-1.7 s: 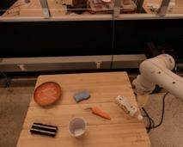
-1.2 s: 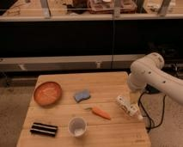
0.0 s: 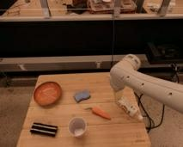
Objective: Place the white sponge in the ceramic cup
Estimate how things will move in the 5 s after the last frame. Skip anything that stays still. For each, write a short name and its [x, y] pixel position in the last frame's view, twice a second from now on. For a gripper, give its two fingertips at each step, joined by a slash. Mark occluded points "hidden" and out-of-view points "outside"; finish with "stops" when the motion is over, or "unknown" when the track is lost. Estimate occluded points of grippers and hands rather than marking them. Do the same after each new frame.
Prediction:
robot's right gripper: [117, 98]/[109, 78] [111, 97]/[103, 78] [106, 96]/[98, 77] [102, 95]/[94, 77] [99, 94]/[90, 77] [96, 94]/[86, 78] [93, 94]/[83, 79] [92, 93]/[81, 79] [91, 93]/[80, 80] [91, 92]/[79, 80] [90, 92]/[78, 81]

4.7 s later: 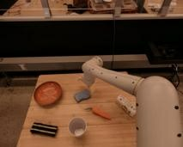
robot's right gripper: [90, 92]/[78, 81] [91, 92]/[78, 82] [91, 93]/[79, 83] [90, 93]/[78, 82] [89, 91]/[77, 82] [90, 99]/[80, 88] [91, 101]/[81, 89] [87, 101]/[77, 89] [88, 101]/[77, 90] stops

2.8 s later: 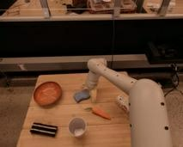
robot's right gripper: [91, 101]/[81, 89] [88, 101]/[79, 89] [86, 101]/[76, 89] [87, 101]/[77, 90] [87, 101]/[77, 90] [86, 101]/[76, 90] [85, 101]/[76, 90] [84, 100]/[77, 91] [83, 98]/[78, 93] [81, 95]/[80, 95] [81, 95]/[81, 94]

